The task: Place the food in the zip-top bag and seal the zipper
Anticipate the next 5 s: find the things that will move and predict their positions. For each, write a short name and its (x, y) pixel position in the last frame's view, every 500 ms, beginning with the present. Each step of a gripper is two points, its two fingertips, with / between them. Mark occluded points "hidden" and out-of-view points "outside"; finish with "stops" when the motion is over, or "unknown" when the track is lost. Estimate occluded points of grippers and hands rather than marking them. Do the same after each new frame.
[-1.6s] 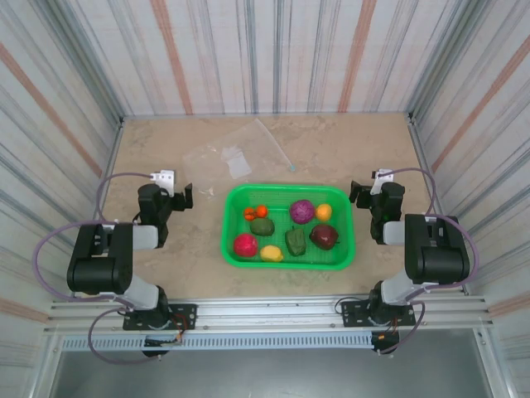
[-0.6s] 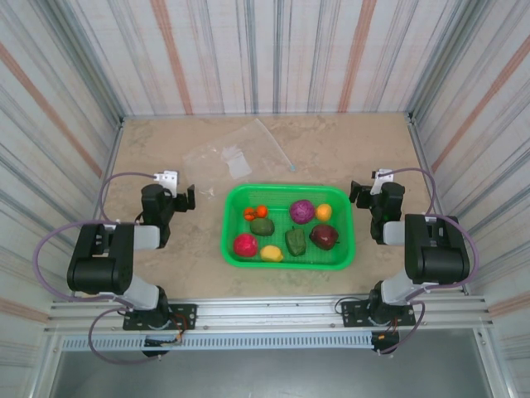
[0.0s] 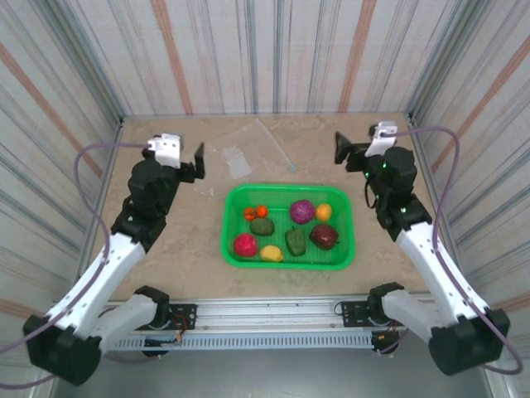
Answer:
clear zip-top bag: (238, 159) (238, 159) (238, 159) (238, 159) (238, 159) (237, 158) (232, 156) (219, 157) (202, 187) (198, 207) (200, 208)
robot's left gripper: (166, 141)/(201, 145) (173, 178)/(210, 188) (196, 187)/(222, 179) (209, 177)/(227, 165) (197, 184)/(215, 176) (194, 176)/(212, 170) (193, 174)/(211, 168) (162, 144)/(187, 133) (195, 170)/(219, 162) (206, 187)/(230, 181) (217, 192)/(235, 188)
robot's right gripper: (338, 134)/(371, 132) (307, 171)/(336, 166) (283, 168)/(311, 169) (279, 139)/(301, 144) (278, 133)/(296, 139) (272, 146)/(283, 152) (267, 149)/(268, 149) (239, 125)/(239, 125) (228, 189)/(228, 189) (232, 200)/(232, 200) (228, 198)/(228, 198)

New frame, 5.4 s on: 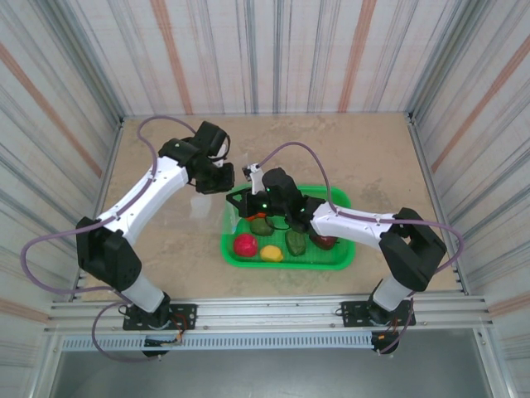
clear zip-top bag: (201, 206) (204, 199) (210, 196) (216, 194) (221, 189) (223, 184) (223, 182) (223, 181) (227, 182) stops
dark red apple: (324, 236) (324, 236) (324, 236) (324, 236) (324, 236) (324, 236) (324, 236) (323, 236) (321, 236) (320, 221) (319, 196)
robot's left gripper: (227, 188)/(230, 188) (226, 185)/(226, 185) (225, 180)/(225, 180) (222, 186)/(227, 185) (224, 184)/(225, 184) (204, 169)/(204, 169) (203, 168)/(203, 168) (213, 172)/(213, 172) (219, 169)/(219, 169) stops
robot's right gripper: (228, 197)/(228, 197) (225, 196)/(236, 192) (241, 180)/(253, 179) (244, 180)/(244, 180) (245, 179)/(245, 179) (257, 174)/(260, 175) (247, 164)/(267, 164) (304, 200)/(330, 204) (311, 232)/(340, 235) (309, 232)/(332, 233) (311, 201)/(334, 204)

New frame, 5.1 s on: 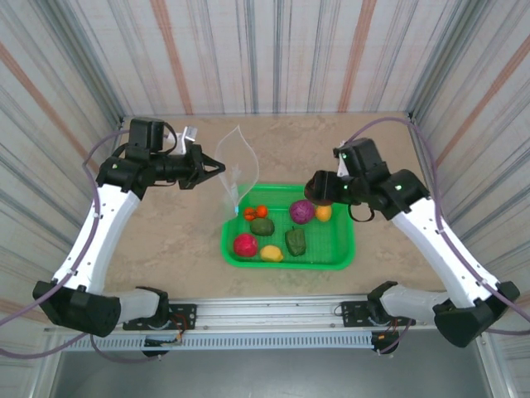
clear zip-top bag: (231, 183) (231, 183) (227, 184) (216, 185) (210, 185) (213, 190) (221, 194) (221, 190) stops
dark red apple: (319, 191) (266, 154) (236, 154) (241, 172) (236, 180) (221, 191) (201, 207) (203, 205) stops
robot's left gripper: (224, 169)/(224, 168) (224, 168)/(225, 167) (224, 166)/(224, 165) (226, 159)/(226, 159) (230, 160)/(230, 160) (228, 160)/(228, 160) (224, 163)/(224, 163) (215, 165)/(215, 165) stops
robot's right gripper: (309, 187)/(332, 191) (247, 140)/(265, 145) (222, 145)/(237, 155) (232, 164)/(253, 170) (226, 180)/(248, 183) (223, 176)/(249, 181) (236, 161)/(247, 165) (259, 153)/(275, 156) (289, 204)/(319, 206) (287, 210)/(316, 208) (288, 213)/(310, 210)

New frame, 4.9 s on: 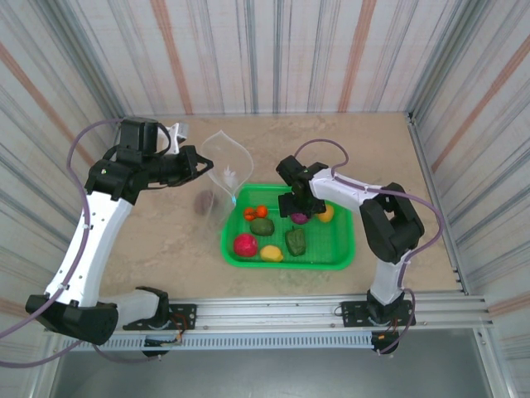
clear zip-top bag: (222, 187) (222, 187) (223, 187) (225, 187) (225, 189) (220, 194) (214, 199) (216, 197) (225, 191) stops
dark red apple: (205, 203) (205, 203) (207, 202) (209, 201) (207, 200) (201, 204) (194, 212) (198, 212) (207, 206) stops
purple cabbage: (300, 211) (300, 207) (283, 173) (243, 142) (238, 159) (235, 177) (228, 193) (212, 206) (205, 226) stops
robot's left gripper: (211, 165)/(212, 165) (212, 165)/(212, 165) (214, 165)/(214, 165) (216, 166)/(216, 166) (216, 166)/(216, 165) (220, 165)/(220, 165) (220, 165)/(220, 165) (218, 165)/(218, 165) (215, 167)/(215, 167) (216, 176)/(216, 176) (208, 180)/(209, 180)
robot's right gripper: (286, 213)/(313, 210) (291, 207)/(308, 205) (284, 160)/(304, 160) (232, 139)/(251, 140) (220, 155)/(239, 158) (221, 176)/(242, 177) (218, 185)/(244, 186) (216, 179)/(243, 181) (237, 156)/(247, 158) (269, 177)/(283, 177) (289, 227)/(317, 225)

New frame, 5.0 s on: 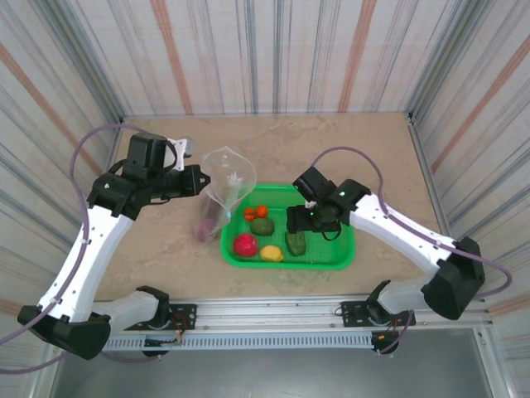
green bell pepper: (296, 241) (298, 231) (301, 220) (282, 202) (249, 180) (232, 178) (223, 190) (210, 196) (211, 193) stops
robot's left gripper: (209, 180)/(209, 180) (214, 182)/(214, 181) (215, 182)/(215, 182) (215, 177)/(215, 177) (215, 176)/(215, 176) (214, 170)/(214, 170) (213, 171)/(214, 171) (210, 173)/(210, 173) (204, 173)/(204, 173) stops
robot's right gripper: (289, 227)/(316, 226) (285, 239)/(307, 236) (294, 232)/(310, 230) (287, 169)/(304, 170) (233, 155)/(249, 155) (223, 178)/(239, 177) (215, 186)/(243, 185) (228, 170)/(249, 170) (265, 177)/(278, 177) (261, 217)/(282, 217) (255, 228)/(279, 227)

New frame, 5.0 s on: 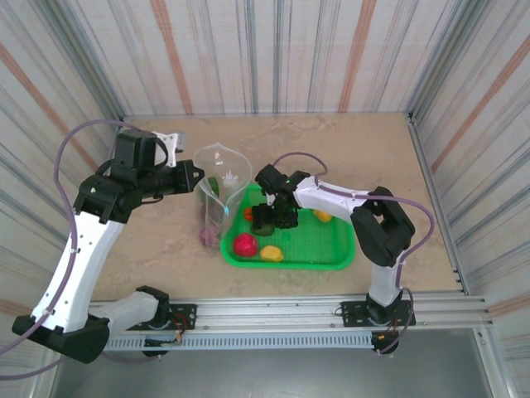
green bell pepper: (211, 191) (211, 191) (212, 191) (213, 192) (213, 193) (212, 194) (210, 197) (209, 197) (209, 196) (208, 194) (201, 197)
green avocado: (262, 226) (266, 228) (282, 208) (276, 167) (248, 161) (229, 187) (225, 194) (210, 221) (209, 222) (207, 222) (201, 225)
robot's right gripper: (255, 228)/(279, 227) (257, 229)/(272, 228) (271, 209)/(286, 209) (272, 171)/(288, 171) (225, 159)/(241, 157) (218, 191)/(235, 188) (213, 201)/(237, 197) (218, 200)/(232, 197) (221, 171)/(237, 170) (243, 170)/(268, 168) (303, 211)/(330, 208)

